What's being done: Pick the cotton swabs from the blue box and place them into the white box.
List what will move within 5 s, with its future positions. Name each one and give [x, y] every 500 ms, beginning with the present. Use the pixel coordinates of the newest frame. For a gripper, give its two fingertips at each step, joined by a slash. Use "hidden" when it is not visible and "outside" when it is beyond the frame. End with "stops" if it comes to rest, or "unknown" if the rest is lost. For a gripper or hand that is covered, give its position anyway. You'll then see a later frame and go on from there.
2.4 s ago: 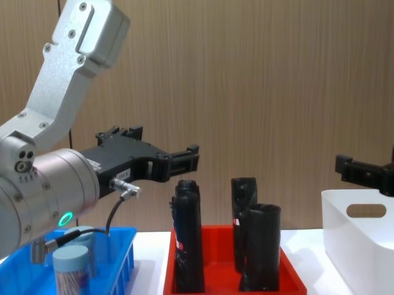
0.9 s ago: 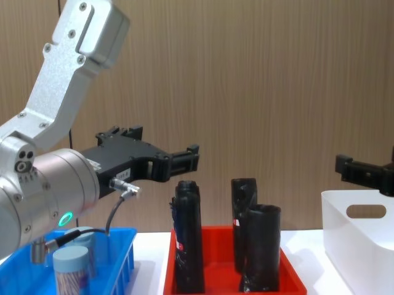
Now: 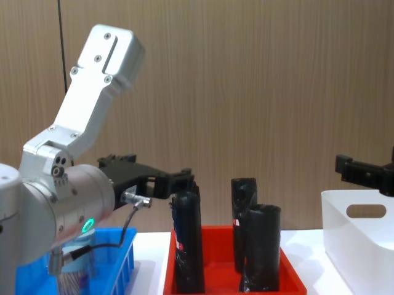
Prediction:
clear swab jar with blue lid: [72, 277] [72, 277] [72, 277] [72, 277] [72, 277] [72, 277] [72, 277] [72, 277] [72, 277] [77, 262] [83, 246]
left gripper: [132, 160]/[188, 177] [96, 181]/[156, 191] [64, 210]/[124, 214] [46, 227]/[103, 230] [36, 237]/[91, 239] [33, 241]/[86, 244] [37, 243]/[86, 248] [48, 248]/[91, 253] [59, 254]/[97, 259] [66, 240]/[98, 244] [72, 227]/[100, 230]

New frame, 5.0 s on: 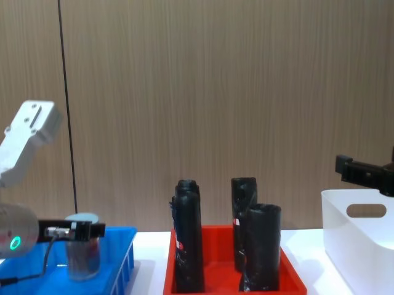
clear swab jar with blue lid: [83, 246] [114, 217] [151, 201] [193, 201] [232, 208] [245, 211] stops
left gripper: [72, 227]/[100, 230] [105, 198]/[130, 203] [143, 182]/[166, 187] [185, 181]/[206, 186] [219, 184]/[242, 191] [229, 186]/[252, 193] stops
right gripper: [342, 164]/[393, 154] [342, 164]/[393, 154] [342, 164]/[393, 154] [342, 164]/[393, 154] [342, 164]/[393, 154] [342, 164]/[393, 154] [341, 164]/[393, 154] [323, 156]/[375, 142] [299, 151]/[347, 133] [284, 168]/[319, 144] [275, 193]/[300, 162]

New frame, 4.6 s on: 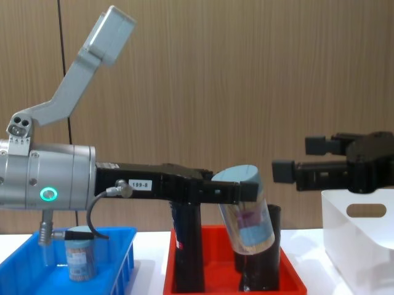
clear swab jar with blue lid: [244, 210] [244, 210] [244, 210] [244, 210] [244, 210] [244, 210] [244, 209] [245, 213] [251, 222] [272, 215] [328, 182]
left gripper: [228, 184]/[251, 192] [228, 184]/[251, 192] [228, 184]/[251, 192] [228, 184]/[251, 192] [228, 184]/[251, 192] [228, 184]/[251, 192] [228, 184]/[250, 192] [225, 182]/[251, 192] [222, 178]/[254, 194] stops
right gripper: [281, 171]/[314, 146] [274, 198]/[297, 166] [263, 210]/[288, 178] [261, 227]/[286, 195] [254, 237]/[279, 204] [243, 239]/[270, 206] [236, 238]/[262, 209] [233, 235]/[256, 212] [236, 233]/[256, 215] [258, 225]/[278, 208] [313, 191]/[333, 177]

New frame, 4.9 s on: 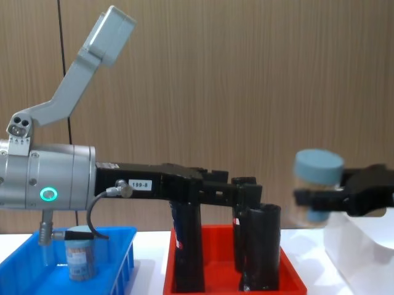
clear swab jar with blue lid: [316, 188] [373, 158] [393, 165] hidden hidden hidden hidden hidden hidden hidden hidden
left gripper: [222, 178]/[254, 194] [222, 178]/[254, 194] [222, 178]/[254, 194] [222, 178]/[254, 194] [218, 178]/[253, 195] [208, 176]/[248, 196] [194, 170]/[239, 192] [177, 160]/[227, 183] [159, 146]/[211, 170] [142, 134]/[198, 157] [138, 132]/[195, 154]
right gripper: [301, 197]/[321, 183] [359, 166]/[380, 155] [385, 173]/[393, 161] [387, 185]/[393, 170] [381, 190]/[393, 174] [364, 189]/[393, 172] [348, 184]/[393, 166] [341, 172]/[393, 159] [342, 164]/[393, 154] stops

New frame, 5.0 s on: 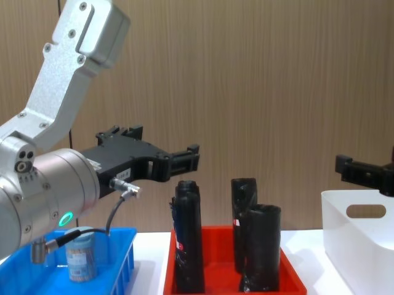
black trash bag roll: [262, 255] [262, 255] [262, 255] [262, 255] [262, 255] [262, 255] [262, 255] [262, 255] [261, 253] [255, 230] [272, 179]
right gripper: [342, 164]/[393, 154] [317, 177]/[367, 167] [293, 190]/[339, 180] [270, 204]/[313, 194] [262, 221]/[303, 211] [260, 233]/[300, 222] [254, 236]/[293, 225] [244, 235]/[281, 224] [251, 231]/[267, 222] [249, 200]/[265, 193] [267, 146]/[284, 141]

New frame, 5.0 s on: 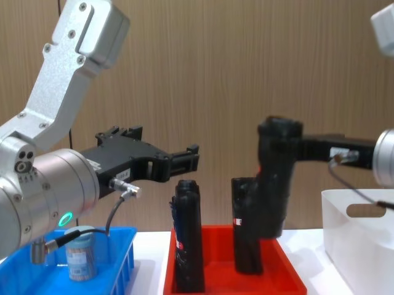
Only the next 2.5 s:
black trash bag roll: [272, 179] [318, 140] [365, 141] hidden hidden hidden
right gripper: [267, 146]/[284, 141] [315, 109]/[332, 106] [360, 112]/[379, 109] [367, 128]/[384, 124] [375, 144]/[390, 138] [382, 156]/[393, 149]

